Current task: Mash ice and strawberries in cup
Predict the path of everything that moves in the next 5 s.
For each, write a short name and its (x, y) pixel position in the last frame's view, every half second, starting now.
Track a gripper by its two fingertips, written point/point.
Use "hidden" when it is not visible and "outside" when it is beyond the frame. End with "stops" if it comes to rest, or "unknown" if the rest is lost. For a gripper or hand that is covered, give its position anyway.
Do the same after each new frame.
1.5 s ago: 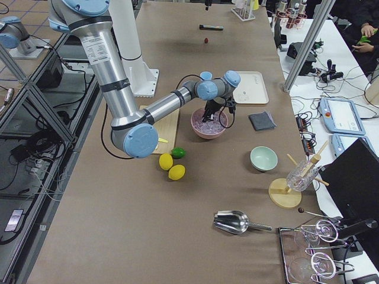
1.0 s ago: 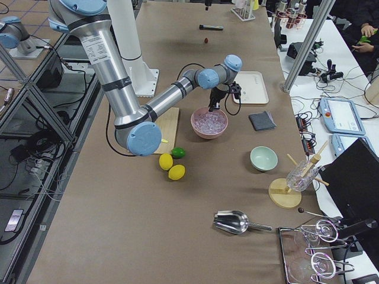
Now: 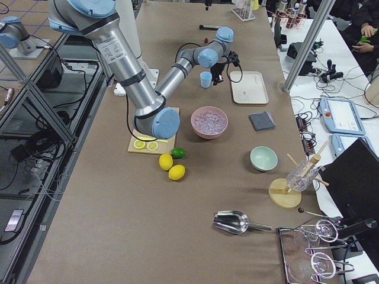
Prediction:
ice cube: (215, 84) (214, 79) (213, 74) (211, 73) (210, 75) hidden hidden hidden hidden hidden hidden
robot's left gripper: (209, 6)/(205, 10) (208, 6)/(205, 10) (208, 6)/(205, 10) (208, 6)/(205, 10) (208, 6)/(205, 10) (210, 6)/(207, 10) (212, 9)/(209, 12) (213, 21)/(210, 24) (213, 28)/(211, 32) (214, 32)/(211, 36) (213, 32)/(211, 37)
robot's right gripper: (213, 82)/(215, 85) (214, 70)/(215, 73) (212, 69)/(213, 71) (209, 72)/(211, 74) (208, 71)/(210, 77) (210, 73)/(214, 84) (214, 94)/(220, 105) (216, 117)/(224, 129) (215, 140)/(224, 153) (217, 153)/(225, 168) (221, 161)/(228, 177)

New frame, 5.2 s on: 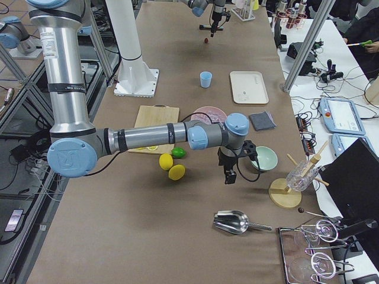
red strawberry: (206, 40) (206, 40) (206, 40) (206, 40) (206, 40) (208, 41) (211, 41) (212, 44) (208, 54) (203, 63) (204, 66)
robot's left gripper: (213, 32)/(211, 37) (212, 33)/(209, 37) (209, 35)/(206, 40) (207, 38)/(205, 41) (207, 40)/(206, 41) (208, 40)/(207, 42) (214, 41)/(212, 42) (214, 41)/(213, 42) (208, 50)/(206, 52) (205, 62)/(203, 63) (203, 69)/(202, 71)
robot's right gripper: (221, 166)/(227, 182) (219, 182)/(226, 200) (217, 188)/(224, 207) (217, 189)/(224, 208) (217, 189)/(224, 208) (217, 190)/(224, 209) (215, 191)/(222, 210) (214, 192)/(221, 212) (214, 193)/(221, 213) (211, 194)/(218, 214) (209, 194)/(216, 214)

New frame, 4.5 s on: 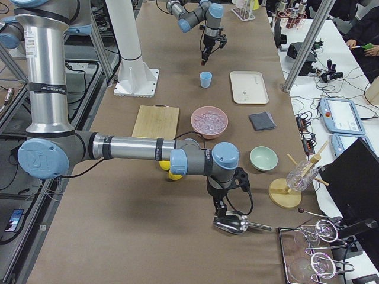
red strawberry: (203, 64) (204, 67) (205, 69) (205, 72) hidden hidden hidden hidden hidden hidden hidden
robot's left gripper: (204, 62)/(203, 64) (204, 69)/(202, 71) (205, 72)/(204, 74) (209, 69)/(205, 74) (217, 59)/(214, 64) (225, 45)/(224, 50) (230, 35)/(228, 40) (235, 27)/(233, 32) (235, 17)/(233, 21) (228, 15)/(227, 19) (225, 15)/(224, 21)

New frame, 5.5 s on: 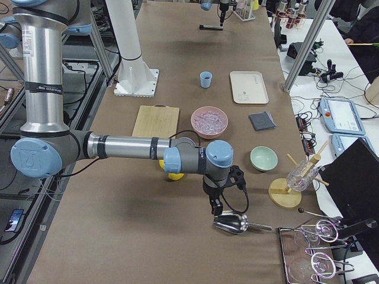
steel muddler with black tip: (211, 27) (211, 27) (211, 27) (211, 27) (211, 27) (216, 26) (222, 25) (228, 23) (231, 24) (233, 27) (235, 33)
robot's left gripper: (221, 21)/(220, 25) (220, 24)/(218, 28) (219, 26)/(218, 29) (219, 26)/(218, 29) (219, 27)/(218, 29) (219, 27)/(219, 29) (226, 24)/(226, 25) (237, 22)/(237, 24) (243, 23)/(242, 25) (243, 26)/(242, 28) (248, 28)/(247, 29)

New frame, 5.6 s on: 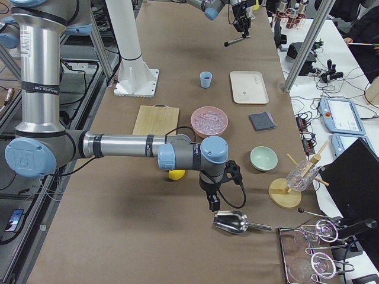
steel muddler with black tip: (237, 40) (229, 46) (221, 52) (213, 58) (213, 60) (213, 62) (213, 64) stops
robot's left gripper: (246, 37)/(244, 38) (234, 47)/(231, 48) (221, 47)/(218, 47) (220, 50)/(216, 50) (218, 53)/(214, 53) (218, 55)/(215, 55) (219, 57)/(215, 57) (219, 58)/(215, 58) (219, 60)/(216, 60) (221, 57)/(218, 57) (221, 57)/(218, 57)

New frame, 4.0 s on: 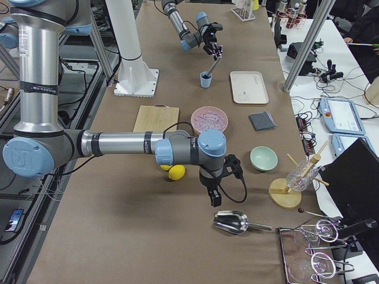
steel muddler with black tip: (213, 68) (213, 68) (213, 67) (214, 66) (219, 60) (223, 52) (228, 43) (229, 34) (225, 23) (217, 22) (209, 24)
robot's left gripper: (219, 60)/(216, 60) (221, 57)/(218, 57) (221, 57)/(218, 57) (220, 59)/(217, 59) (226, 52)/(223, 51) (235, 44)/(232, 44) (236, 39)/(235, 39) (241, 22)/(240, 23) (236, 16)/(235, 17) (221, 21)/(220, 21) (214, 23)/(214, 24)

